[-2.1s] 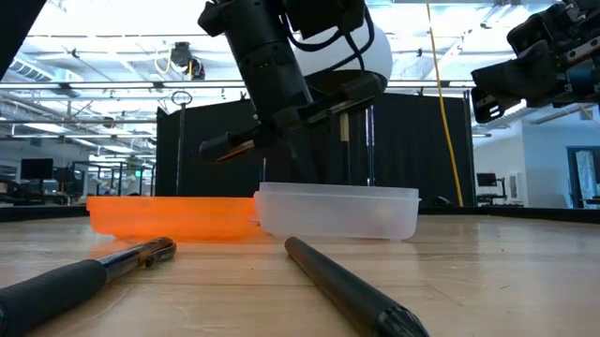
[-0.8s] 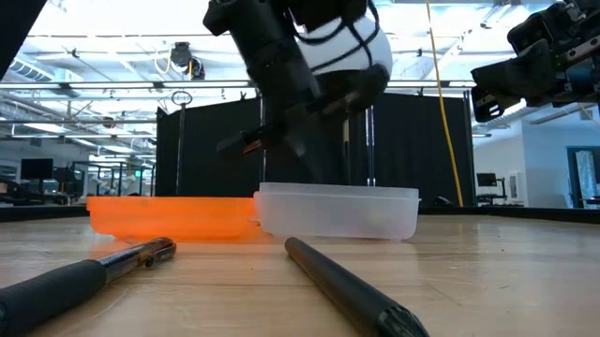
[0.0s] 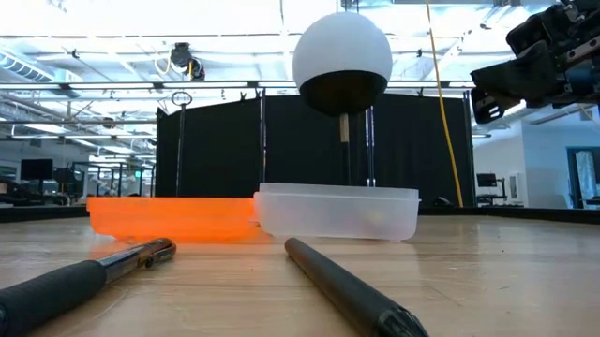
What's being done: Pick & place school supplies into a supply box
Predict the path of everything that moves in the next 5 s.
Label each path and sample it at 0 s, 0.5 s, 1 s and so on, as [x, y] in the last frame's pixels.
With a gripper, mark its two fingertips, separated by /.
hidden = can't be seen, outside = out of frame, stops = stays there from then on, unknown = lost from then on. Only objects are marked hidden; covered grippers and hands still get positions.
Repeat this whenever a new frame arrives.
solid black pen: [356, 292] [356, 292] [356, 292] [356, 292] [356, 292] [356, 292] [356, 292] [356, 292] [291, 295] [357, 294] [432, 286]
robot's left gripper: outside [172, 8]/[172, 7] [164, 83]/[164, 83] [169, 68]/[168, 68] [171, 63]/[171, 62] [172, 69]/[172, 70] [173, 80]/[173, 80] [173, 80]/[173, 80] [173, 83]/[173, 83] [173, 87]/[173, 88] [173, 88]/[173, 88]
robot's right gripper: [473, 83]/[473, 83] [473, 82]/[473, 82] [473, 95]/[473, 95] [434, 46]/[434, 46] outside outside [250, 113]/[291, 146] [330, 187]/[393, 218] [293, 292]/[377, 317] outside outside

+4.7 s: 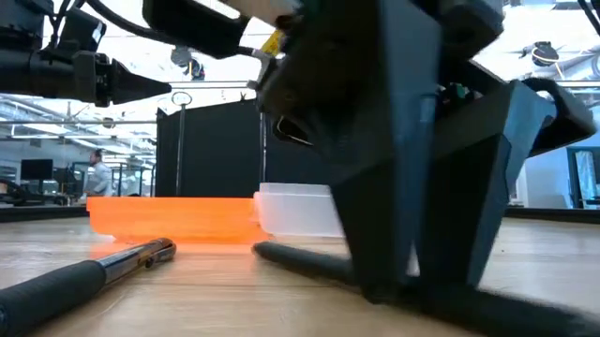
solid black pen: [429, 291] [433, 283] [353, 154] [289, 87] [284, 110] [305, 166] [315, 209] [317, 221] stops
robot's left gripper: [173, 88]/[173, 88] [173, 88]/[173, 88] [173, 88]/[173, 88] [173, 87]/[172, 87] [173, 87]/[172, 86] [173, 87]/[172, 86] [173, 84]/[172, 83] [173, 86]/[172, 86] [173, 86]/[172, 86] [171, 63]/[171, 65] [172, 74]/[171, 73]
robot's right gripper: outside outside [366, 205]/[371, 207] [284, 78]/[288, 82] [293, 125]/[296, 127] [301, 179]/[304, 180] [318, 212]/[320, 213] [308, 197]/[324, 204] [321, 33]/[327, 43] outside outside

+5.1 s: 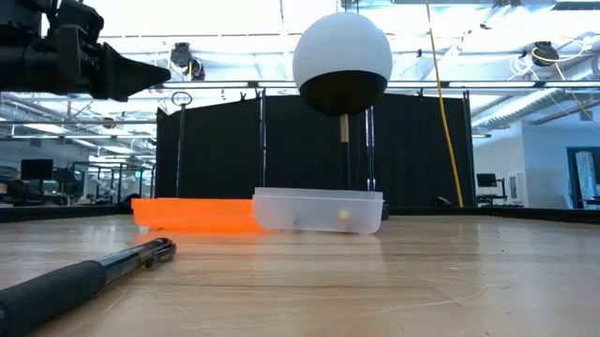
gel pen with rubber grip: [82, 281] [82, 281] [82, 281] [82, 281] [82, 281] [82, 281] [82, 281] [99, 279] [108, 259] hidden [275, 26]
robot's left gripper: [172, 74]/[171, 73] [172, 76]/[171, 73] [176, 30]/[176, 30] outside outside [133, 90]/[134, 89] [123, 153]/[194, 136] [33, 333]/[125, 325] [96, 320]/[107, 320] [146, 59]/[153, 54] [216, 22]/[222, 18]
robot's right gripper: outside [485, 40]/[485, 40] [478, 59]/[478, 59] [516, 25]/[516, 25] [530, 20]/[530, 20] [554, 9]/[554, 9] [554, 13]/[554, 13] [554, 13]/[554, 13] [554, 15]/[554, 15] [554, 13]/[554, 13] [553, 7]/[553, 7]

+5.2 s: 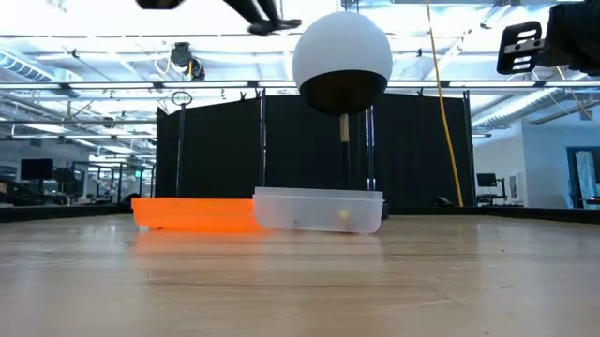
gel pen with rubber grip: [275, 26] [294, 78] [308, 143] [313, 196] [311, 219] [309, 224] stops
robot's left gripper: [270, 32]/[275, 29] [290, 82]/[294, 79] [310, 146]/[314, 144] [306, 201]/[310, 200] [306, 209]/[320, 206] [310, 139]/[333, 126] outside outside [180, 7]/[180, 7] [151, 46]/[150, 46] [144, 88]/[143, 88]
robot's right gripper: [553, 7]/[553, 7] [553, 8]/[553, 8] [553, 7]/[553, 7] [553, 7]/[553, 7] [553, 7]/[553, 7] [554, 7]/[554, 7] [555, 17]/[555, 17] outside [483, 33]/[483, 33] [465, 50]/[465, 50] [459, 88]/[459, 88]

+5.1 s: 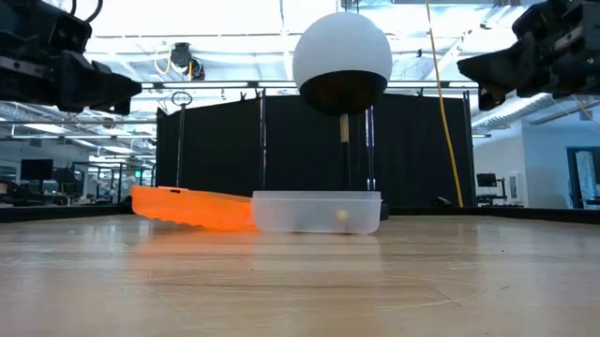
robot's left gripper: [141, 87]/[140, 87] [133, 80]/[133, 80] [128, 77]/[128, 77] [124, 75]/[124, 75] [125, 82]/[121, 81] [142, 102]/[141, 101] [160, 83]/[160, 82] [150, 161]/[150, 161] [144, 200]/[144, 200] [155, 217]/[156, 217] [158, 214]/[159, 214]
robot's right gripper: [460, 83]/[460, 83] [471, 64]/[471, 64] [472, 72]/[472, 72] [475, 69]/[475, 69] [475, 64]/[475, 64] [475, 65]/[475, 65] [462, 47]/[462, 47] [426, 140]/[426, 140] [411, 179]/[411, 179] [408, 196]/[408, 196] [405, 194]/[405, 194]

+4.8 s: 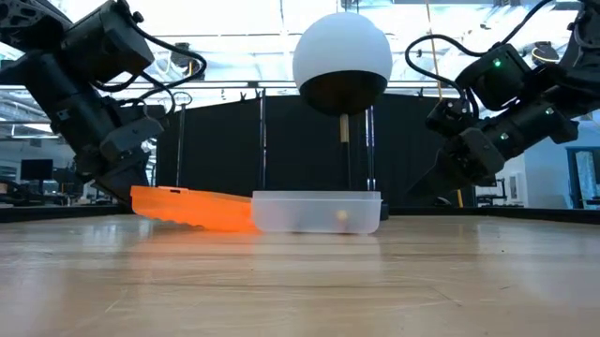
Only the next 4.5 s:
clear supply box with orange lid: [257, 210] [266, 210] [275, 211] [292, 207] stops
solid black pen: [316, 224] [330, 224] [343, 224] [362, 224] stops
gel pen with rubber grip: [309, 224] [322, 224] [336, 224] [353, 224] stops
robot's left gripper: [160, 214]/[160, 214] [163, 209]/[163, 209] [158, 227]/[158, 227] [176, 207]/[176, 207] [150, 213]/[150, 213] [187, 76]/[186, 76] [157, 32]/[157, 32] [143, 60]/[143, 60] [143, 66]/[143, 66] [148, 96]/[148, 96]
robot's right gripper: [405, 195]/[405, 195] [405, 194]/[405, 194] [404, 193]/[404, 193] [404, 193]/[404, 193] [413, 189]/[413, 189] [430, 112]/[430, 112] [440, 76]/[440, 76] [438, 69]/[438, 69] [448, 94]/[448, 94] [449, 101]/[449, 101]

